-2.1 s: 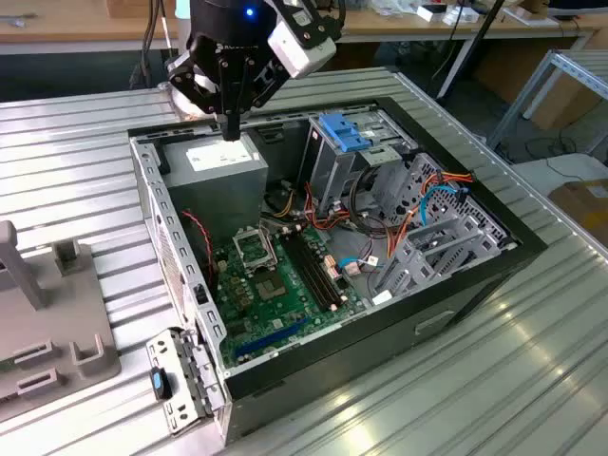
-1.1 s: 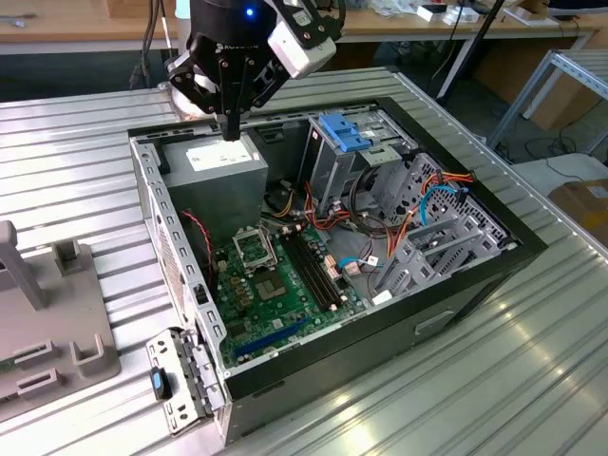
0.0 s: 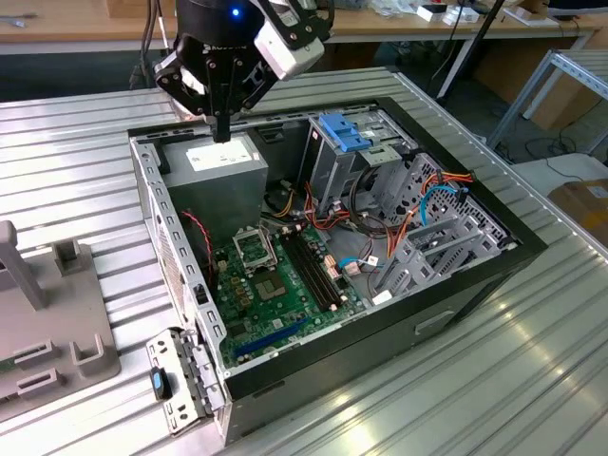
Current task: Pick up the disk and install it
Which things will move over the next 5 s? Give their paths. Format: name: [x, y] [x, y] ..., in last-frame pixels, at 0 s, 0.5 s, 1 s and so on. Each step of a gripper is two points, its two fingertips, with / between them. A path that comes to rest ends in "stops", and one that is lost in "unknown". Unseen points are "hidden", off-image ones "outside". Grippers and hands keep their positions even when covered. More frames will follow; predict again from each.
gripper: [220, 139]/[219, 139] [213, 140]/[213, 140] [206, 141]/[206, 141] [200, 142]/[200, 142] [196, 143]/[195, 143] [191, 144]/[190, 144] [183, 145]/[183, 145] [174, 147]/[174, 147] [168, 148]/[167, 148] stops

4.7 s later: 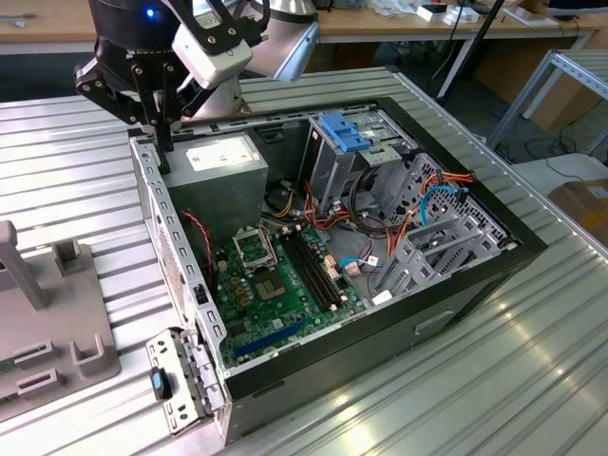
gripper: [165, 149]/[164, 149] [164, 149]/[163, 149] [163, 149]/[163, 149] [162, 149]/[161, 149] [159, 149]/[159, 150] [153, 151]/[152, 151] [145, 152]/[145, 152] [136, 153]/[136, 154] [129, 155]/[128, 155] stops

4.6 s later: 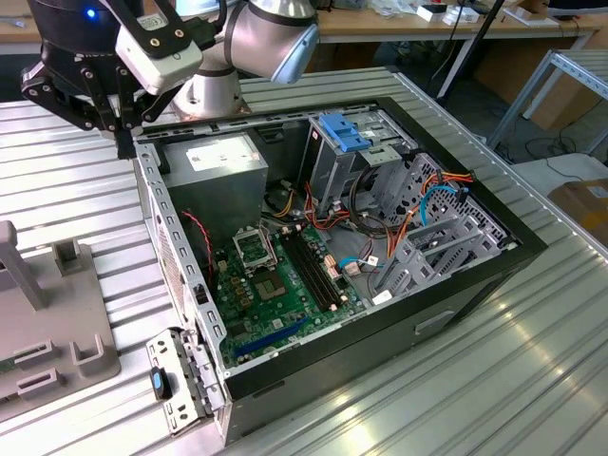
gripper: [128, 155]/[128, 155] [125, 155]/[125, 156] [115, 157]/[115, 157] [108, 159]/[107, 159] [108, 159]/[107, 159] [108, 159]/[107, 159] [101, 160]/[100, 160] [91, 162]/[90, 162] [86, 163]/[85, 163] [82, 163]/[82, 163] [78, 164]/[77, 164]

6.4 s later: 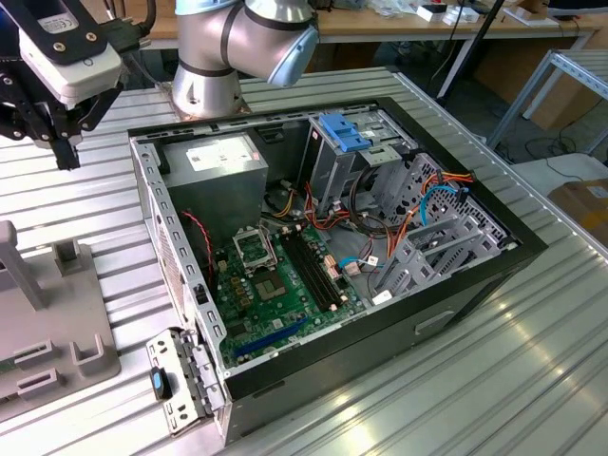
gripper: [68, 166]/[68, 166] [64, 166]/[63, 167] [62, 167]/[61, 167] [53, 168]/[53, 168] [40, 171]/[40, 171] [22, 174]/[21, 174] [8, 177]/[7, 177] outside outside outside outside

